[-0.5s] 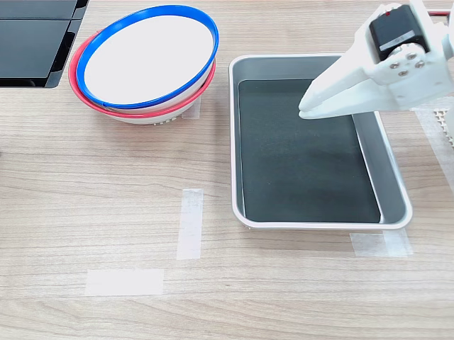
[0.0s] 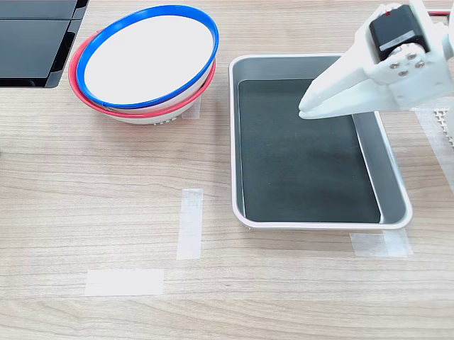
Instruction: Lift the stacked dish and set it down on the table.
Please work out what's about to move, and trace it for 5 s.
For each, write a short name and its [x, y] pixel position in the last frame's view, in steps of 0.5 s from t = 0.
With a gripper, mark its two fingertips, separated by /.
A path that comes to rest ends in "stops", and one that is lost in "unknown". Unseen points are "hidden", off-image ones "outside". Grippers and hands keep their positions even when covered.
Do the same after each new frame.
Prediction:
blue-rimmed white bowl: [147, 60] [147, 60] [147, 60] [147, 60] [145, 56] [139, 47] [84, 60] [101, 206] [111, 220] stops
white robot gripper: [299, 108]/[300, 115] [298, 106]/[299, 114] [297, 104]/[297, 112] [241, 42]/[260, 61] [199, 33]/[225, 54] [203, 38]/[211, 55] [177, 42]/[188, 61] [182, 160]/[196, 163] [195, 179]/[208, 178] [213, 110]/[231, 112] [273, 52]/[274, 61]

